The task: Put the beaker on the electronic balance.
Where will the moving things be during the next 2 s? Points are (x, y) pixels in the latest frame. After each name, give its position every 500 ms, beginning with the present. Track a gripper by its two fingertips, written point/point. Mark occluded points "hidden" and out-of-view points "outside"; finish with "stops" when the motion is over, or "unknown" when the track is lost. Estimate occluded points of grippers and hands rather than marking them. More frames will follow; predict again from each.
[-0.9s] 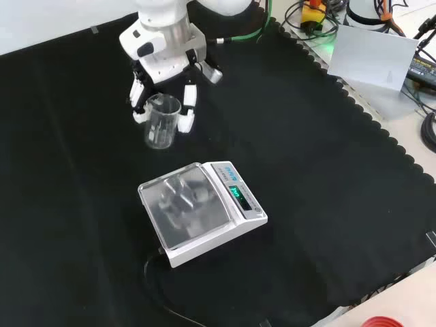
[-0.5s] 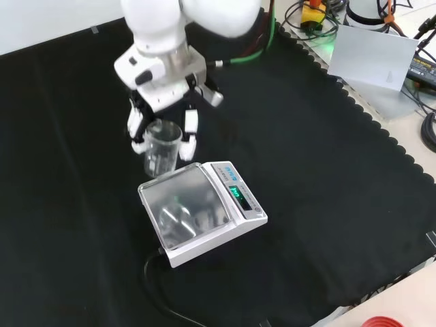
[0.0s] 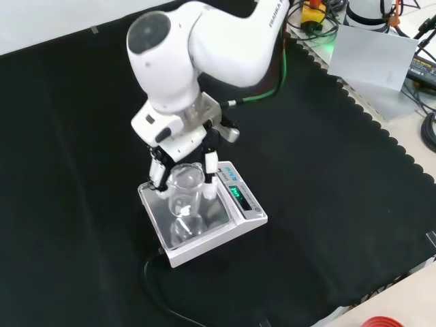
clear glass beaker: (186, 191) (188, 191) (191, 191) (184, 196) (178, 200)
robot gripper: (163, 194)/(209, 195) (167, 195)/(211, 195) (170, 196)/(213, 195) (151, 198)/(213, 195) (136, 200)/(212, 196)

